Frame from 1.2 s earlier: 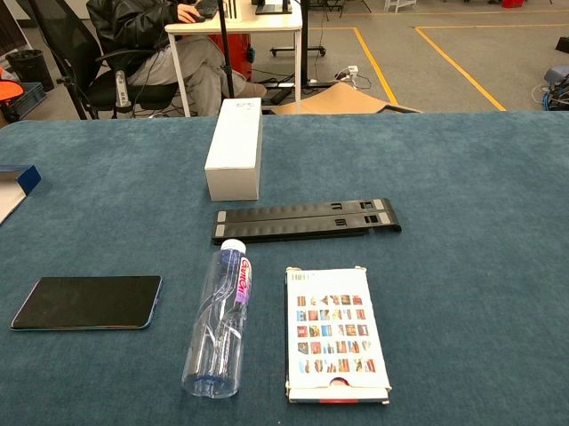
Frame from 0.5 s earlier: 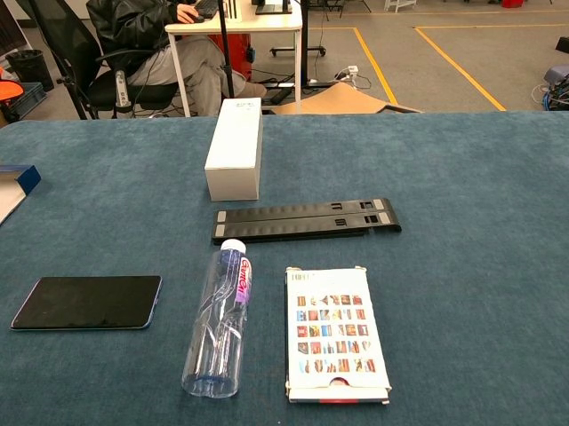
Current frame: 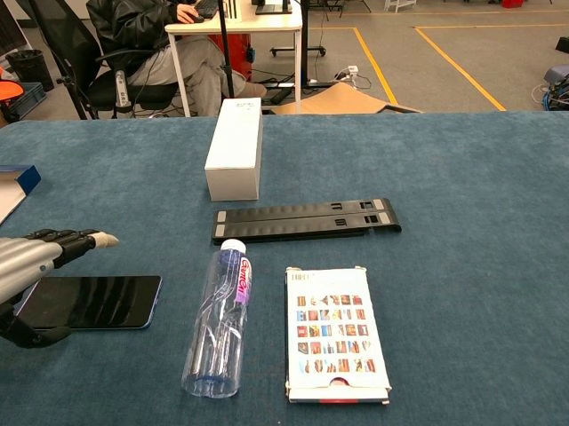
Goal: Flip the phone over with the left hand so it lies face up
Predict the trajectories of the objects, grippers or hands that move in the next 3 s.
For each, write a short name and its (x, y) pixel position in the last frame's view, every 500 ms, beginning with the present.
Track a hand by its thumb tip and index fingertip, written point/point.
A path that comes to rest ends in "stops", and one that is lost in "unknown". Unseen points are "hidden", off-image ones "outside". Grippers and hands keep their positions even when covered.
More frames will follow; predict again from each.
teal smartphone: (88, 303) (90, 299) (89, 299) (75, 313) (82, 295) (98, 280) (101, 279)
left robot hand: (69, 330)/(118, 241) (79, 328)/(123, 255) (77, 326)/(121, 269) (55, 333)/(109, 289) (62, 288)/(115, 280) (112, 242)/(149, 196) outside

